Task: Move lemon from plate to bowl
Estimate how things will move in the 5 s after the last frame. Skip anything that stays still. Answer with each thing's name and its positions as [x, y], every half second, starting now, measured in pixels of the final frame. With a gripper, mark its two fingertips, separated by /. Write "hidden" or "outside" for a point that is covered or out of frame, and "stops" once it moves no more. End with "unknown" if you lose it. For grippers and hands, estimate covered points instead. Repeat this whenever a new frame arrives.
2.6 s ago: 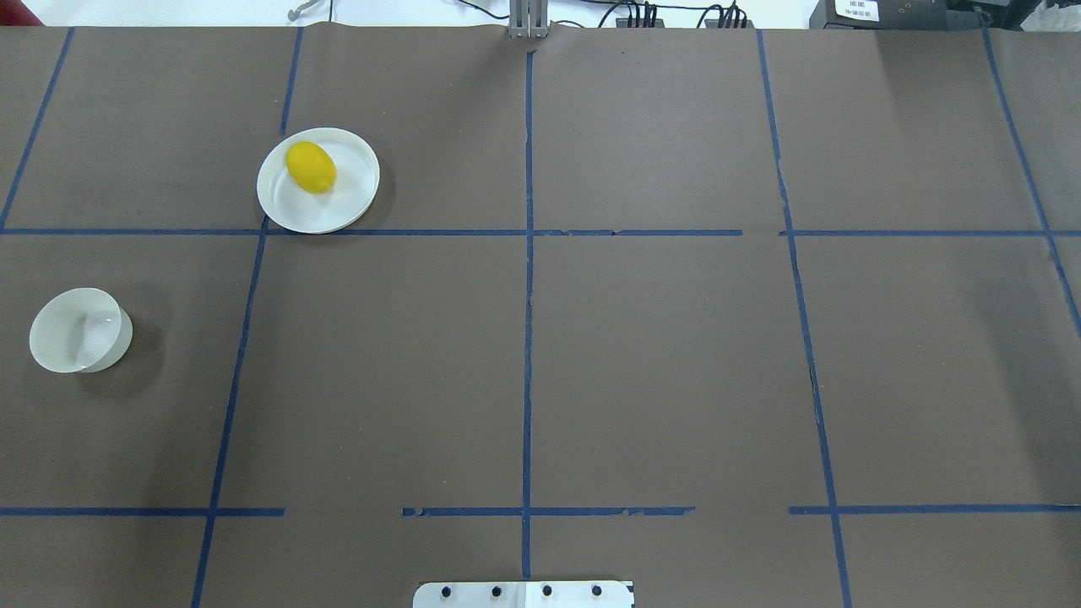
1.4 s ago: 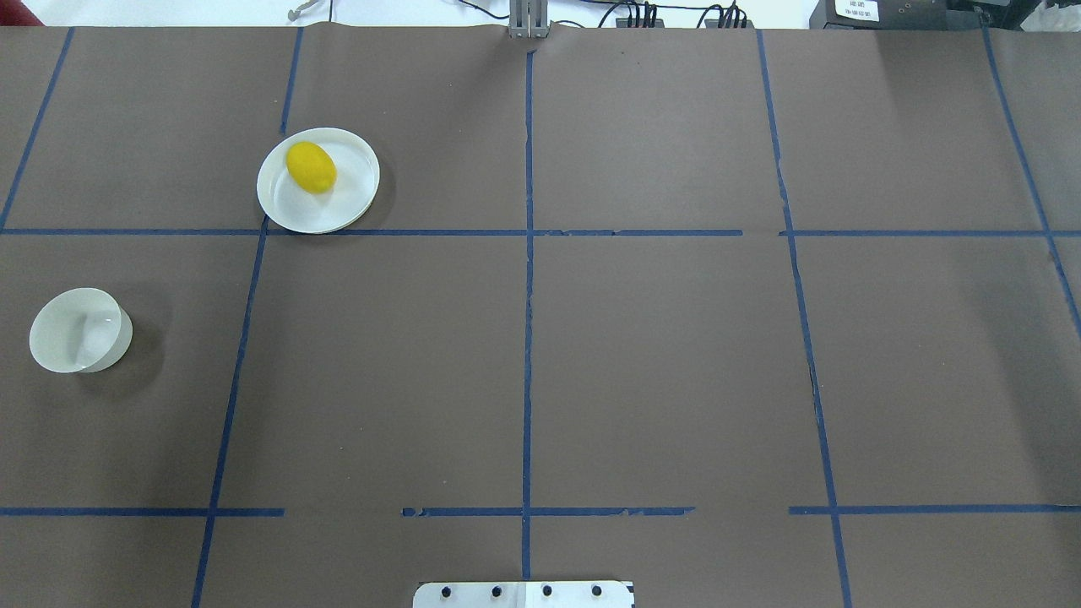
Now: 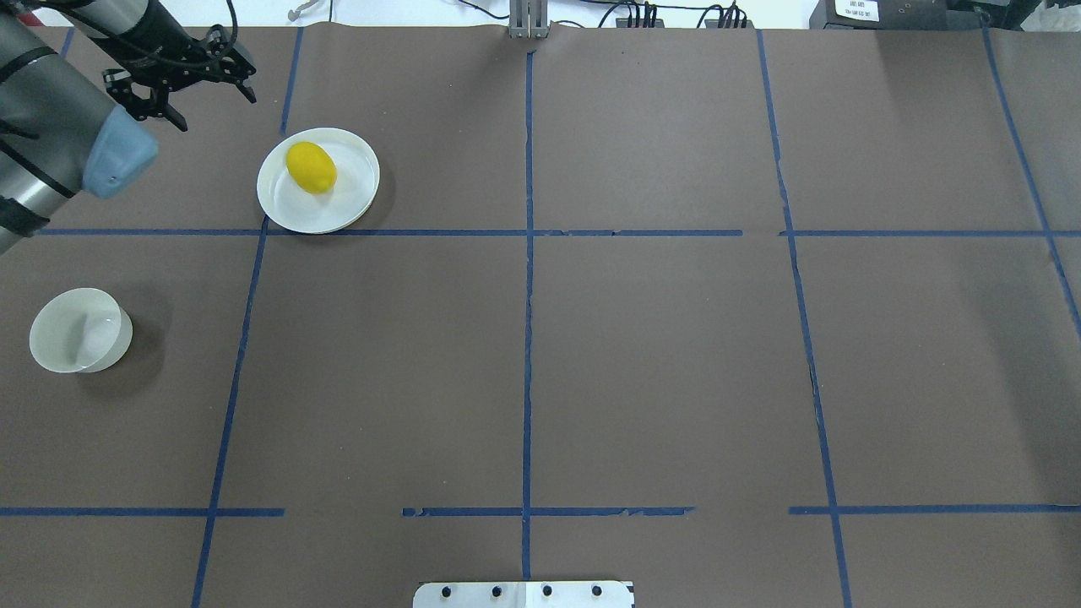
yellow lemon: [311, 165] [311, 165] [311, 165] [311, 165] [308, 170] [274, 149] [186, 161] [53, 229] [17, 277] [34, 312] [60, 325]
black robot gripper: [184, 128]/[253, 100] [237, 158]/[301, 131] [285, 186]/[344, 159] [284, 191]/[341, 164] [290, 189]/[335, 168] [255, 165]/[305, 148] [163, 170]/[223, 162] [34, 237]/[93, 237] [1, 285]/[56, 285] [11, 319]/[73, 319] [32, 327]/[94, 327]

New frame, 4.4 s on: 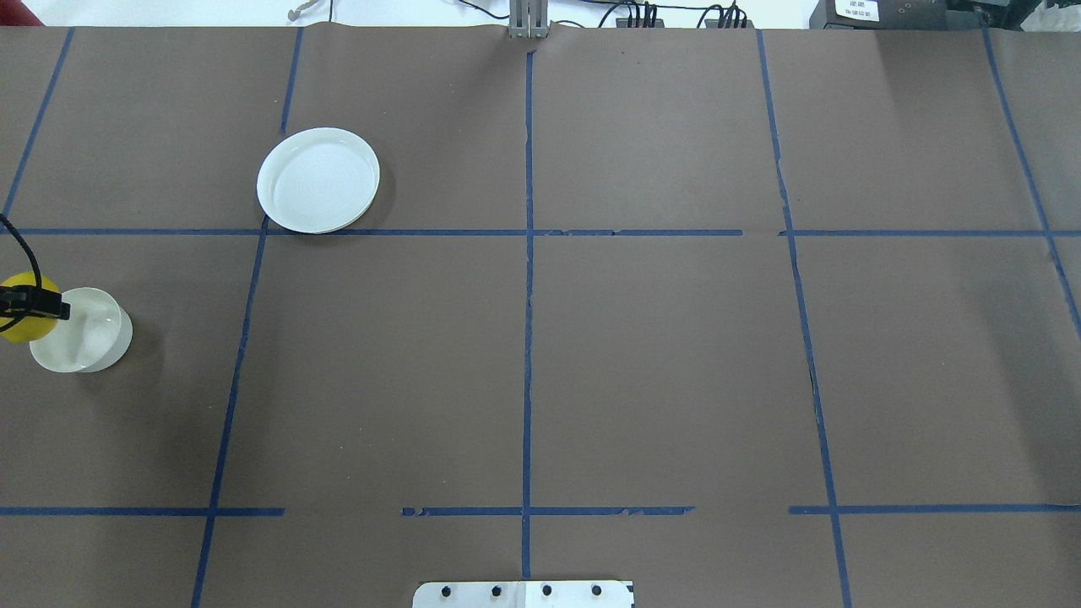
yellow lemon: [25, 307] [55, 322] [71, 331] stops
black robot gripper: [2, 314]/[64, 314] [30, 327]/[91, 327] [37, 326]/[101, 325] [16, 317]/[88, 319] outside outside outside outside outside outside outside

